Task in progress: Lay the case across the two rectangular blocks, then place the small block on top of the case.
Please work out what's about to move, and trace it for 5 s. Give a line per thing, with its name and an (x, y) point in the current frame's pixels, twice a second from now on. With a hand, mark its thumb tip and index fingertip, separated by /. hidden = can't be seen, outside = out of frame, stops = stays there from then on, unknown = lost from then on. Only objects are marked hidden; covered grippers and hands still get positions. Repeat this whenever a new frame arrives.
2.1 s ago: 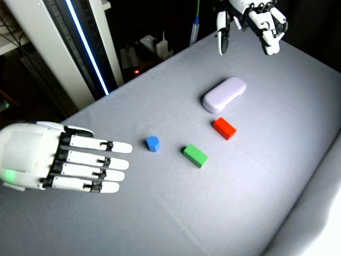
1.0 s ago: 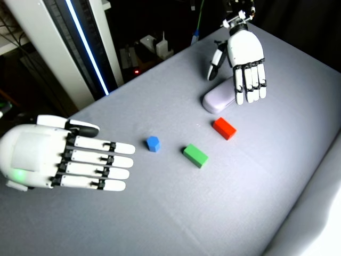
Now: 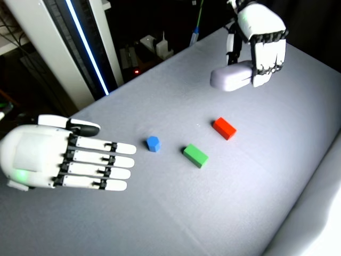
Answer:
lavender glasses case: (237, 75) (221, 108) (212, 123) (210, 129) (210, 132) (212, 135) stops
left robot hand: (99, 130)/(135, 149) (101, 127)/(137, 148) (102, 128)/(139, 148) (103, 129)/(140, 149) (103, 128)/(140, 149) (103, 129)/(140, 149) (104, 126)/(141, 147) (117, 124)/(157, 136) (130, 134)/(159, 137) (136, 137)/(163, 139) (143, 136)/(166, 137)
right robot hand: (230, 67)/(256, 86) (217, 98)/(240, 124) (209, 111)/(230, 137) (206, 117)/(226, 143) (206, 118)/(228, 147) (205, 120)/(228, 148) (204, 106)/(235, 134) (201, 74)/(240, 84) (205, 68)/(246, 70) stops

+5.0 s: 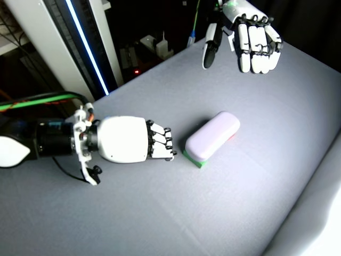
lavender glasses case: (213, 137) (213, 137) (213, 137) (213, 137) (213, 137) (213, 137) (213, 137) (213, 137) (213, 137) (212, 133) (210, 128)
left robot hand: (143, 136)/(166, 137) (145, 140)/(162, 140) (146, 141)/(159, 140) (147, 141)/(158, 140) (166, 132)/(181, 131) (186, 123)/(203, 121) (204, 121)/(219, 119) (212, 122)/(226, 120) (213, 123)/(228, 122) (212, 120)/(226, 119) (211, 116)/(225, 114)
right robot hand: (206, 68)/(245, 72) (205, 69)/(246, 73) (201, 68)/(245, 74) (205, 70)/(246, 74) (208, 68)/(249, 68) (212, 67)/(253, 63) (213, 64)/(257, 57) (214, 64)/(256, 58) stops

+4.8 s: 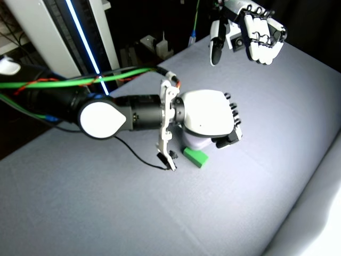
left robot hand: (211, 116)/(225, 115) (211, 115)/(225, 114) (214, 117)/(229, 116) (212, 107)/(226, 105) (211, 104)/(226, 101) (208, 107)/(223, 105) (206, 116)/(221, 114) (205, 119)/(224, 118) (203, 120)/(228, 119) (192, 115)/(231, 113) (173, 112)/(236, 108)

